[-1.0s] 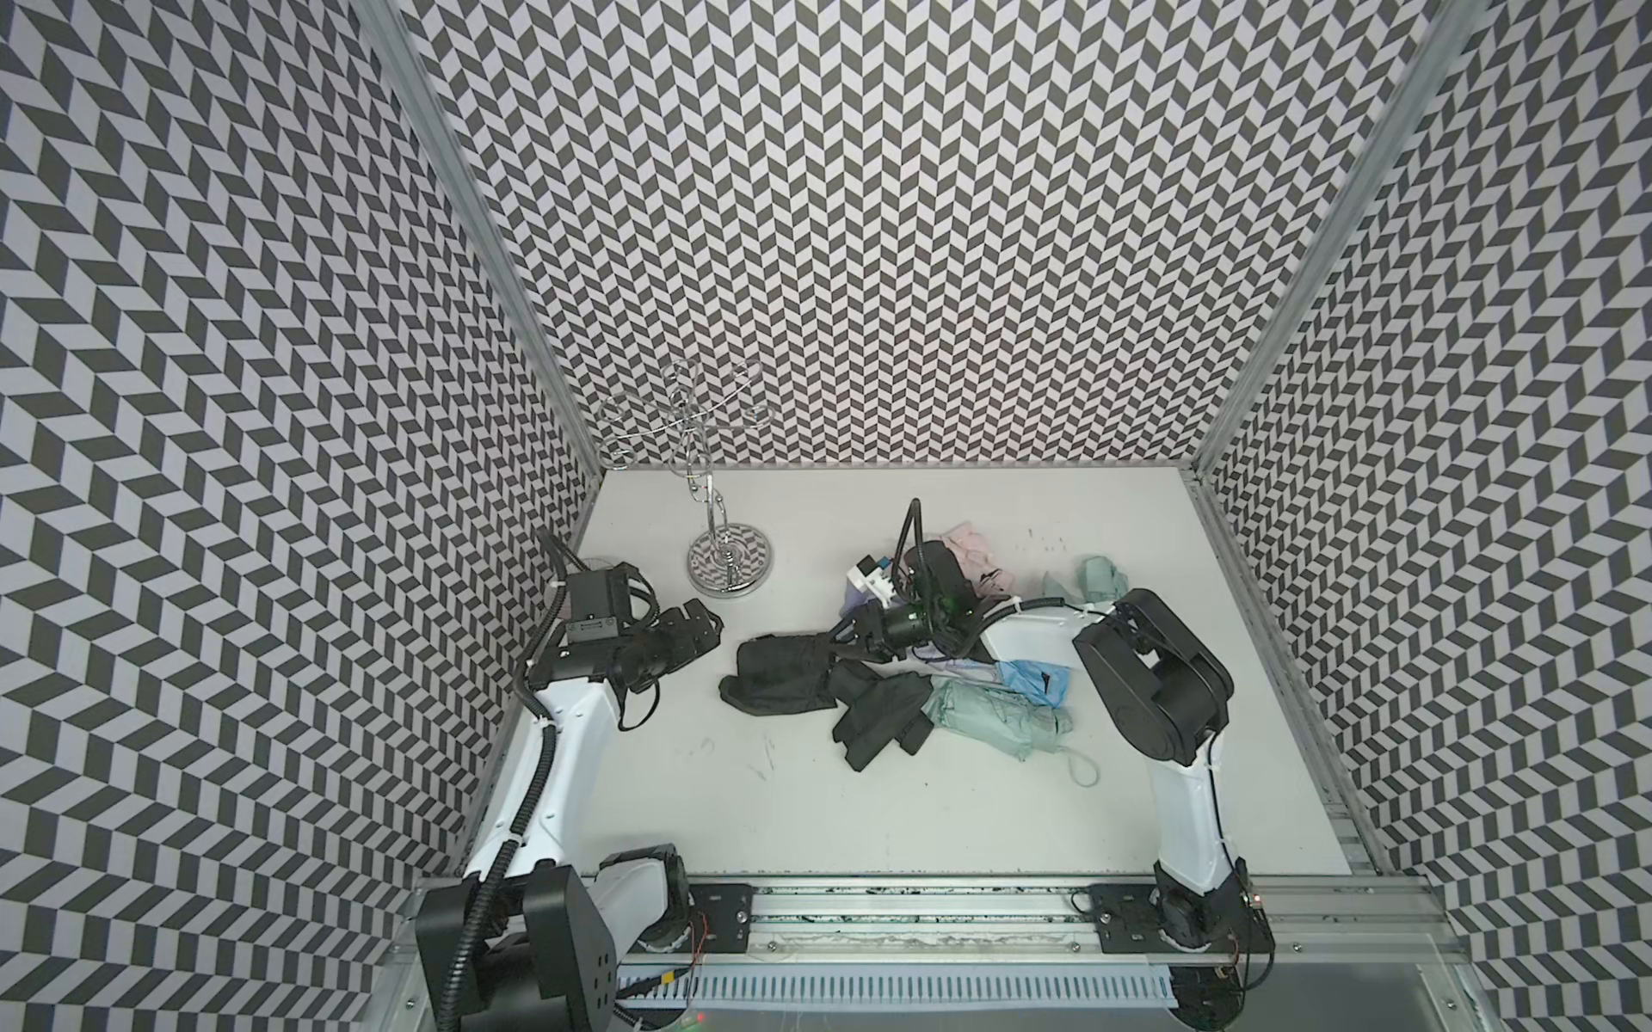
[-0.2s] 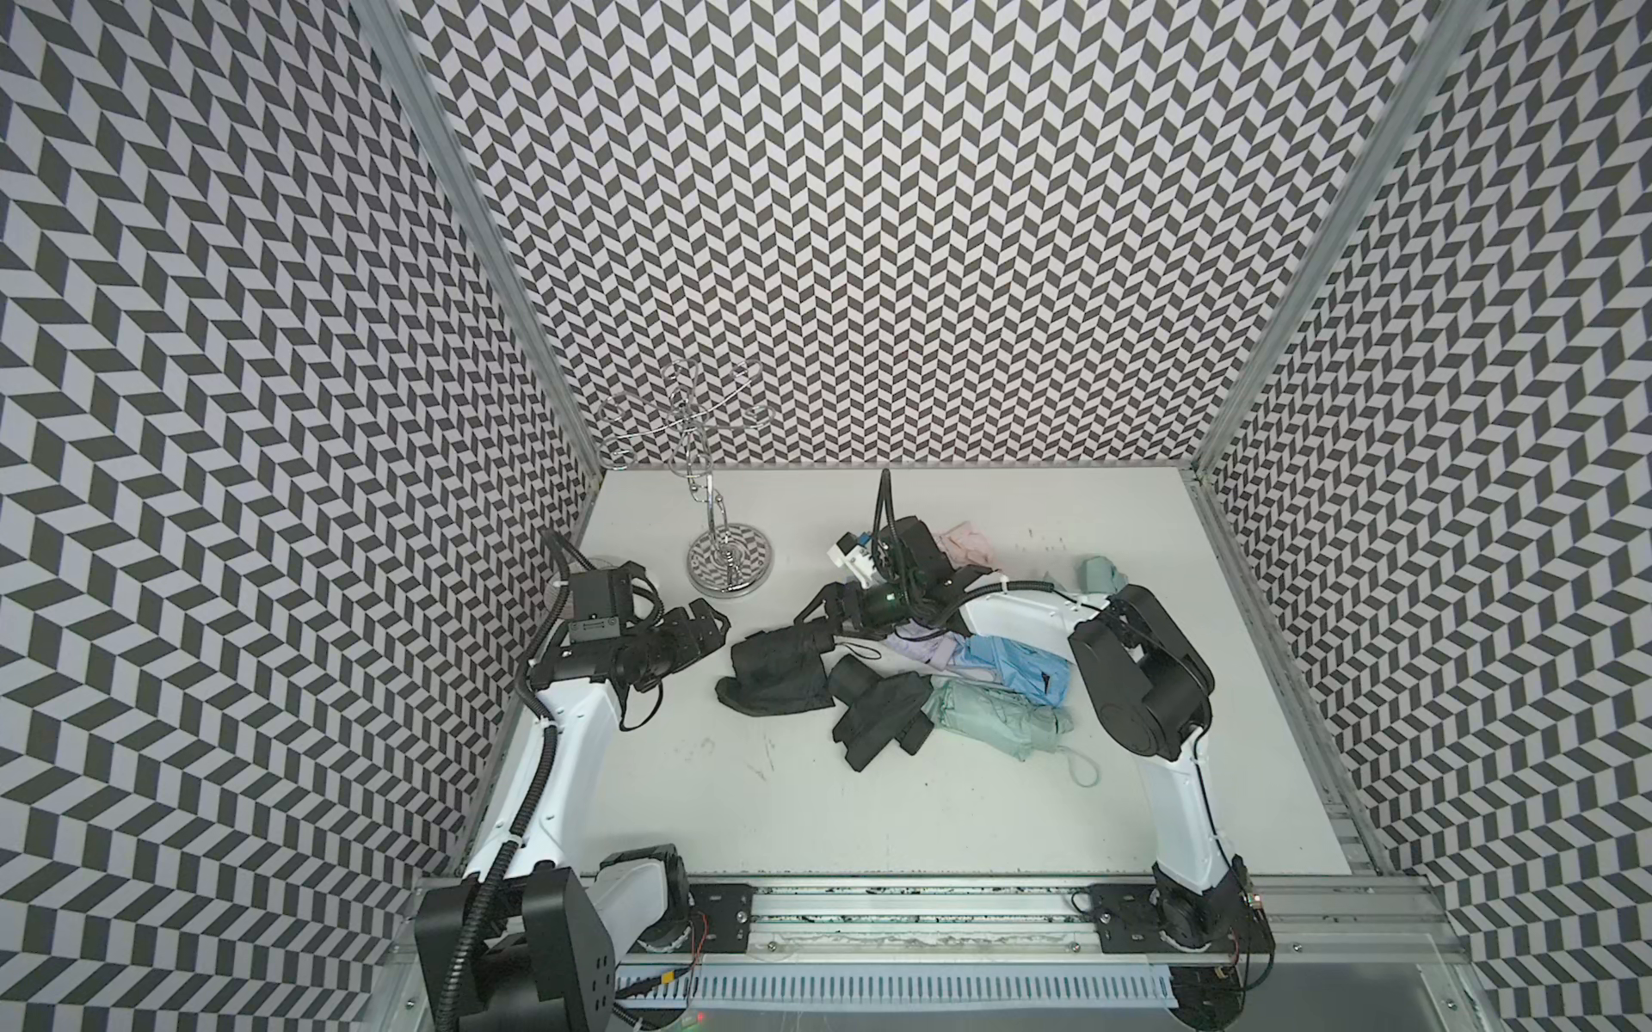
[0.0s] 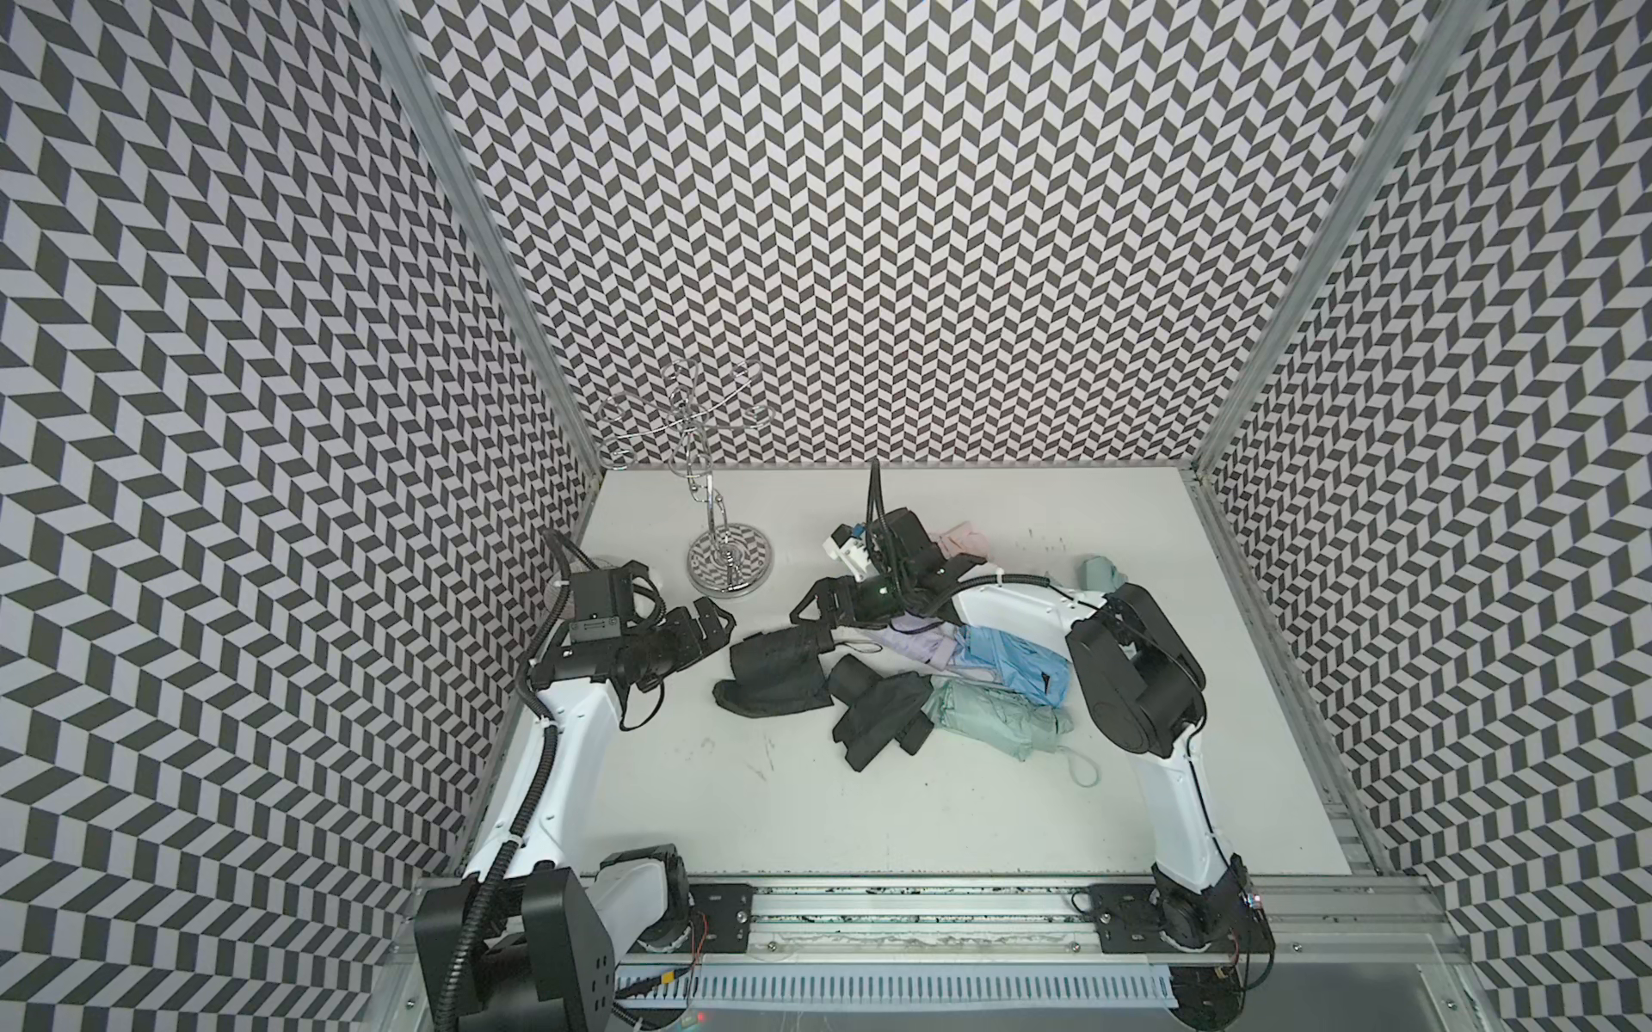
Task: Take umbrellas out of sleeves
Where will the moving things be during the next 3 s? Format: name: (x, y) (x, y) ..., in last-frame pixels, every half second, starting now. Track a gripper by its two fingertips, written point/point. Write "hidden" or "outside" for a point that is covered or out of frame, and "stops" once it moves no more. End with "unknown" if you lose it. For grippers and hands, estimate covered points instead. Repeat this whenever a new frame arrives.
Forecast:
robot's left gripper: (681, 653)/(733, 621) (687, 650)/(738, 619) (700, 611)/(747, 582) (709, 513)/(775, 502) (667, 590)/(732, 573) (628, 613)/(691, 594) (653, 598)/(717, 591)
robot's right gripper: (791, 617)/(828, 619) (789, 593)/(831, 585) (820, 529)/(866, 517) (959, 503)/(1011, 493) (1075, 576)/(1137, 575) (1066, 582)/(1125, 575) (1068, 604)/(1129, 593)

